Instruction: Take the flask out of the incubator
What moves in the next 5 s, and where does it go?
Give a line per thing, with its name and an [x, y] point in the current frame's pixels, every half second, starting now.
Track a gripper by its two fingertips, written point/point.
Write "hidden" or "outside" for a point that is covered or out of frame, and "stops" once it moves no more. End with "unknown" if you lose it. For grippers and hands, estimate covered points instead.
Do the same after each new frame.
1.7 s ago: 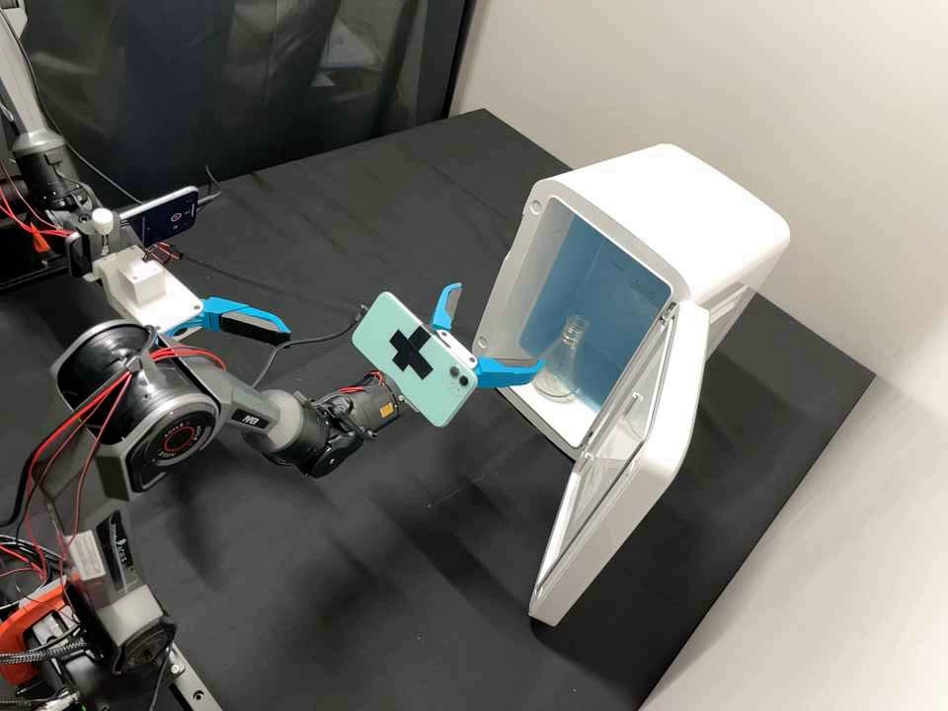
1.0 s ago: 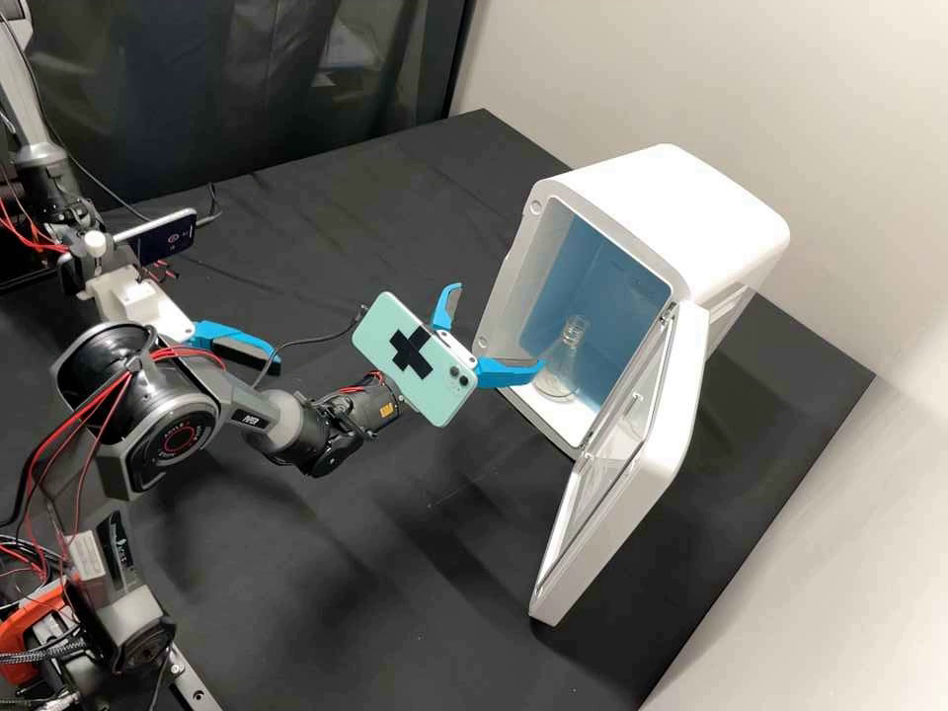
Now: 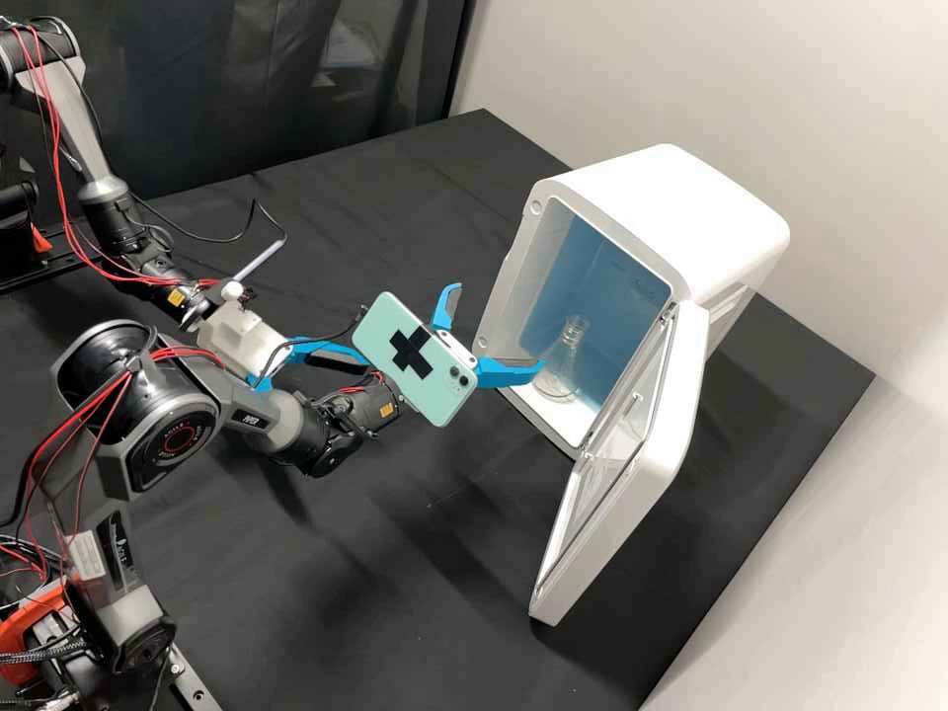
robot's left gripper: [277, 428]/[348, 352] [313, 385]/[364, 308] [326, 371]/[369, 297] [328, 372]/[369, 298] [328, 371]/[370, 297] [328, 371]/[370, 297] [328, 371]/[370, 297] [328, 371]/[370, 297] [327, 372]/[369, 298] stops
robot's right gripper: [534, 365]/[473, 304] [534, 365]/[473, 304] [534, 365]/[473, 304] [534, 365]/[473, 304] [545, 371]/[487, 308] [569, 386]/[517, 327] [575, 375]/[524, 320] [584, 372]/[536, 323] [600, 364]/[553, 316] [621, 349]/[574, 304] [611, 355]/[565, 315]

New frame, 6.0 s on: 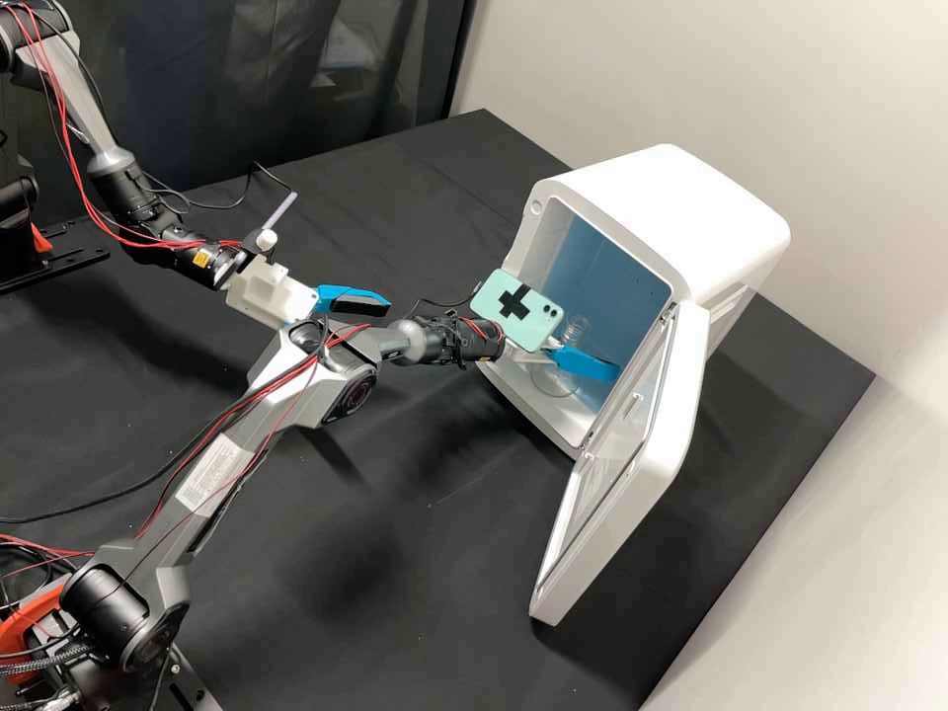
clear glass conical flask: [563, 361] [563, 361] [563, 361] [563, 361] [563, 361] [564, 369] [564, 378] [548, 378] [532, 378] [508, 391] [470, 422]
robot's right gripper: [611, 368]/[565, 330] [605, 364]/[574, 334] [601, 374]/[570, 343] [600, 374]/[569, 343] [600, 376]/[569, 345] [600, 377]/[569, 346] [602, 390]/[573, 354] [608, 376]/[577, 337] [592, 382]/[560, 343] [558, 393]/[523, 353] [510, 430]/[473, 389]

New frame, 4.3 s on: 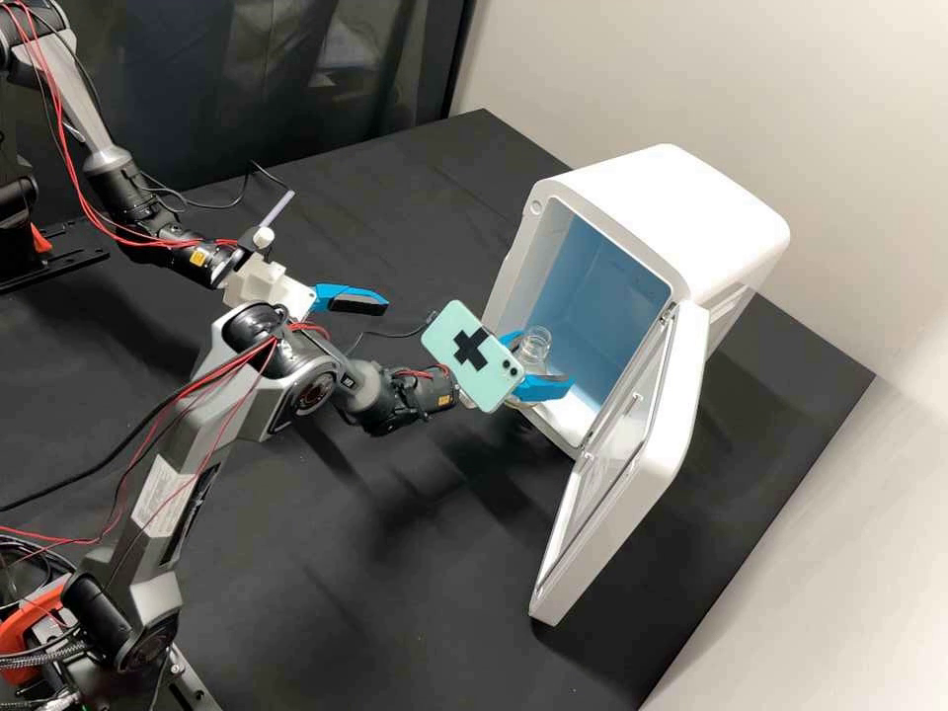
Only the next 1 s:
clear glass conical flask: [523, 378] [485, 410] [445, 428]
robot's right gripper: [568, 386]/[533, 347] [537, 420]/[501, 378] [477, 443]/[438, 402]

